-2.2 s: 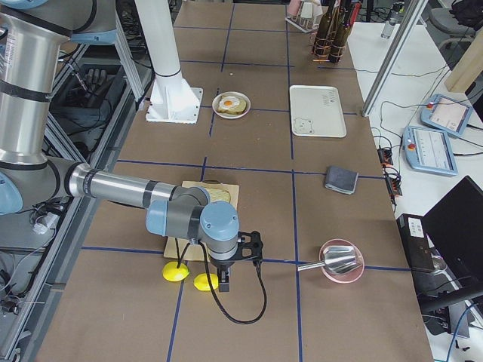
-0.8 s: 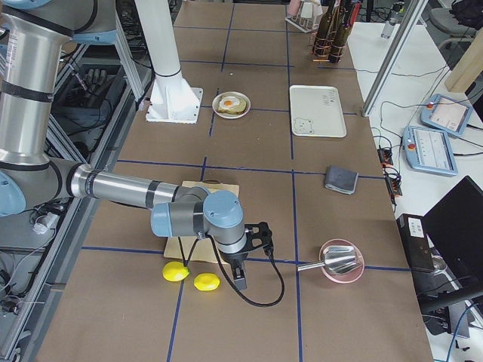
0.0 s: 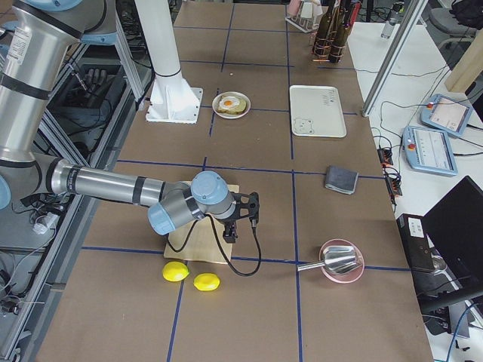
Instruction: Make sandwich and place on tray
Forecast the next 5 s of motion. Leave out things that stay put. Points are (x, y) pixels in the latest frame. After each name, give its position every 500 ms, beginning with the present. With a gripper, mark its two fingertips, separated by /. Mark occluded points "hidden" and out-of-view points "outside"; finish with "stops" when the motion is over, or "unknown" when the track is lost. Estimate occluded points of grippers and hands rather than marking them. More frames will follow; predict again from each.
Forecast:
robot's right gripper: (236, 211)/(235, 236) (219, 201)/(217, 225) (215, 196)/(213, 219) (220, 196)/(218, 215) (222, 200)/(221, 216) (220, 203)/(219, 217) (219, 206)/(219, 211) (218, 205)/(218, 207) (217, 188)/(217, 190) (232, 156)/(232, 157) (247, 123)/(247, 124)

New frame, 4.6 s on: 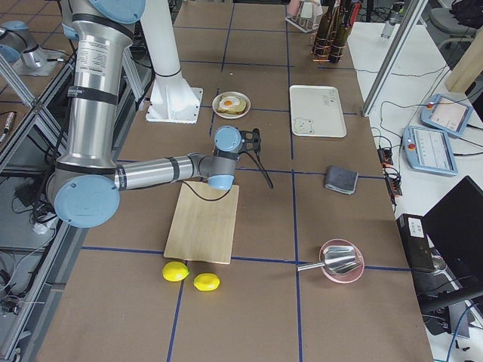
robot's left gripper: outside outside outside outside outside outside outside outside outside (276, 13)/(268, 16) (257, 47)/(253, 50)
robot's right gripper: (236, 147)/(237, 149) (249, 115)/(249, 116) (243, 99)/(243, 100) (239, 103)/(239, 104) (239, 106)/(239, 107) (245, 102)/(245, 113) (268, 112)/(267, 129) (284, 146)/(288, 163) (280, 194)/(286, 216) (256, 230)/(260, 256) (240, 243)/(241, 270)

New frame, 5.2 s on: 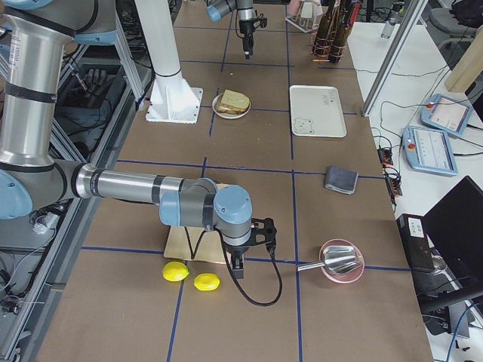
plain bread slice: (235, 100) (235, 100) (235, 100) (235, 100) (235, 100) (235, 101) (252, 99) (282, 93) (300, 94) (311, 98) (320, 101)
round white plate: (231, 106) (231, 106) (231, 106) (231, 106) (231, 106) (231, 107) (247, 104) (277, 99) (295, 100) (306, 104) (315, 107)
bread slice with fried egg: (231, 105) (231, 105) (231, 105) (231, 105) (231, 105) (231, 106) (248, 104) (278, 99) (296, 100) (307, 104) (316, 107)
robot's left gripper: (250, 60)/(248, 63) (242, 82)/(242, 85) (241, 91)/(241, 93) (238, 92)/(238, 94) (234, 95)/(234, 97) (233, 96)/(232, 96) (240, 92)/(240, 92) (268, 86)/(268, 86) (300, 86)/(301, 86) (311, 93)/(311, 93) (312, 93)/(312, 94)
robot's right gripper: (238, 245)/(239, 272) (237, 246)/(238, 273) (237, 247)/(238, 275) (237, 249)/(238, 276) (237, 249)/(238, 277) (237, 251)/(238, 278) (236, 253)/(237, 281) stops

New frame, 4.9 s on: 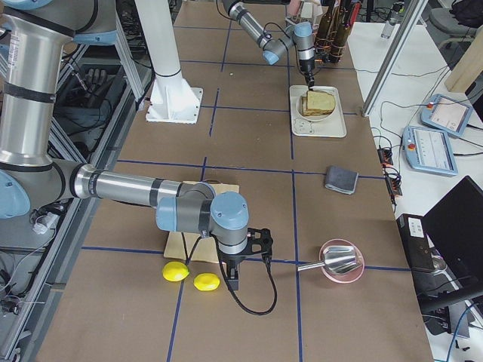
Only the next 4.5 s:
robot's left gripper: (312, 94)/(312, 94) (316, 78)/(317, 84) (305, 49)/(304, 56) (295, 10)/(290, 18) outside/(273, 3) outside outside stops

